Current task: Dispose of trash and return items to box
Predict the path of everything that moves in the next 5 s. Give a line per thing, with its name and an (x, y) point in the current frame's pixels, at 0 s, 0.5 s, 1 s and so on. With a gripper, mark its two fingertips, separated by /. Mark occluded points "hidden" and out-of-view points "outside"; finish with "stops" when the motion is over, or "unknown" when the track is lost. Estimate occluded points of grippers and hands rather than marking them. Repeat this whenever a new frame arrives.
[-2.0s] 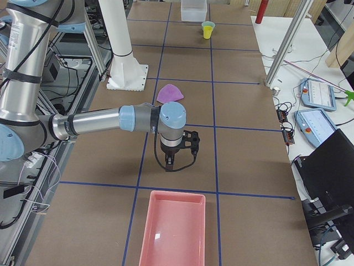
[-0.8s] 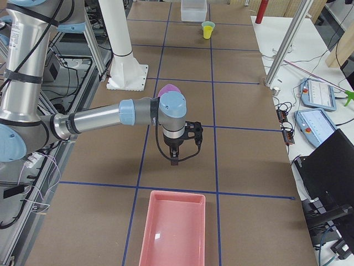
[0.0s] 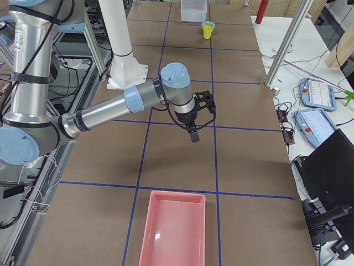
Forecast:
yellow cup: (207, 32) (207, 32) (207, 32) (207, 32) (207, 32) (207, 30) (206, 21) (205, 13) (202, 5) (197, 1) (192, 3)
robot's left gripper: outside outside (211, 13)/(210, 17) (212, 21)/(212, 25) (210, 26)/(209, 29) (209, 28)/(208, 30) (208, 28)/(208, 28) (206, 14)/(206, 14) outside outside outside

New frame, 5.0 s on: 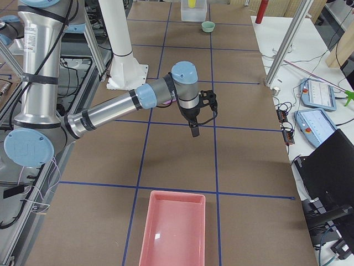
light green bowl: (208, 27) (208, 27) (208, 27) (208, 27) (208, 27) (208, 27) (208, 27) (208, 26) (210, 25) (211, 24) (209, 17)
robot's left gripper: outside (191, 2)/(191, 2) (195, 3)/(195, 3) (199, 1)/(197, 3) outside outside (210, 11)/(209, 15) (212, 23)/(210, 28) (211, 28)/(210, 31) (212, 26)/(212, 26) (213, 16)/(213, 16)

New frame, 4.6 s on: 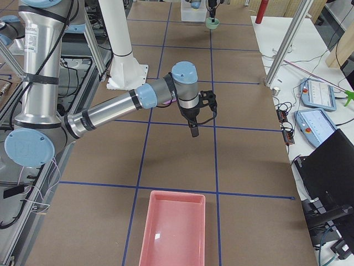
light green bowl: (212, 23) (208, 15) (205, 7) (202, 3) (200, 3) (198, 4) (197, 5) (199, 6) (200, 6) hidden hidden
robot's left gripper: (212, 24)/(212, 24) (212, 13)/(212, 13) (208, 5)/(208, 5) (199, 3)/(199, 3) (196, 3)/(196, 4) (196, 4)/(196, 5) (197, 5)/(197, 5) (198, 5)/(198, 5) (199, 9)/(199, 9) (195, 10)/(195, 11) (197, 8)/(195, 10)

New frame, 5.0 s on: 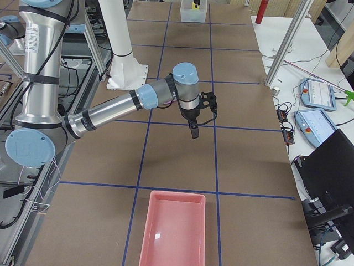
robot's left gripper: (198, 7)/(196, 10) outside outside outside outside outside stops
robot's right gripper: (191, 122)/(195, 137) (192, 112)/(193, 127) (189, 89)/(188, 102) (176, 81)/(174, 92) (169, 82)/(166, 92) (172, 82)/(168, 90) (172, 82)/(168, 89) (170, 83)/(167, 88) (170, 84)/(167, 89) (171, 85)/(168, 90) (172, 85)/(171, 85)

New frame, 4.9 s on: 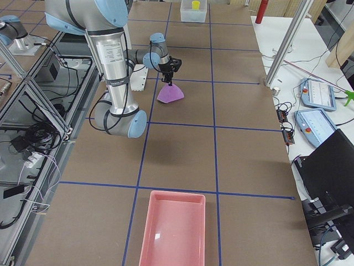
purple cloth: (170, 94) (177, 92) (184, 91) (183, 127) (183, 162) (182, 196) (177, 223) (174, 243) stops
robot's left gripper: outside outside outside outside outside/(190, 0) outside/(190, 0) outside/(190, 0) outside/(190, 0) outside/(189, 0) outside outside/(185, 0)
robot's right gripper: (171, 86)/(171, 86) (174, 80)/(174, 80) (184, 83)/(183, 83) (191, 110)/(191, 110) (192, 154)/(192, 155) (185, 197)/(185, 198) (175, 232)/(175, 233) (182, 219)/(184, 232) (200, 176)/(200, 197) (199, 158)/(197, 177) (191, 161)/(190, 178)

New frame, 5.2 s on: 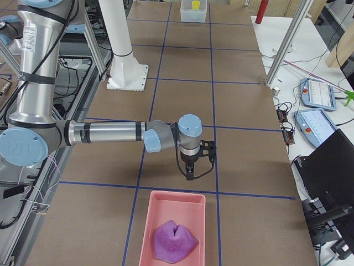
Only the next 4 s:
robot's right gripper: (189, 161)/(190, 178) (187, 163)/(191, 181) (185, 166)/(190, 185) (182, 166)/(185, 185) (181, 164)/(184, 182) (182, 164)/(184, 182) (182, 162)/(185, 181) stops

